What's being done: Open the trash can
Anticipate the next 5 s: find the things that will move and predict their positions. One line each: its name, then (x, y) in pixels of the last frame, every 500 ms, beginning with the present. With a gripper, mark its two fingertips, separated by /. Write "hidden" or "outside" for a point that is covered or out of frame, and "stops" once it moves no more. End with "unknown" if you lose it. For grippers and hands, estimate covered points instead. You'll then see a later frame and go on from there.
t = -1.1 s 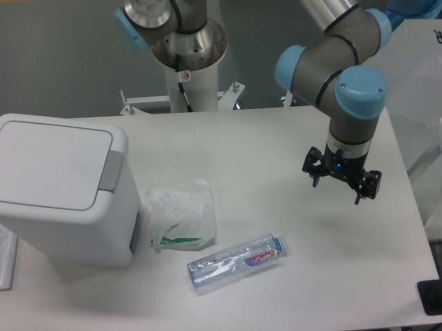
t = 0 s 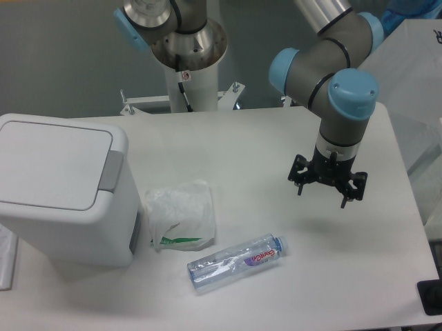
white trash can lid: (51, 165) (51, 165) (51, 165) (51, 165) (51, 165) (51, 165) (51, 165) (51, 165) (46, 161) (3, 124) (3, 127)
gripper: (341, 203)/(302, 192) (338, 208)/(298, 198) (342, 208)/(301, 198) (342, 206)/(300, 198) (293, 214)/(247, 212) (208, 191)/(156, 184) (176, 192)/(124, 185) (171, 190)/(120, 182) stops

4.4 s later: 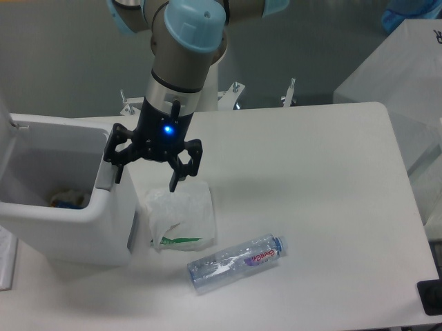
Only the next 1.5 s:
gripper: (170, 189)/(120, 181) (170, 188)/(120, 180) (241, 202)/(191, 196) (341, 200)/(295, 192)

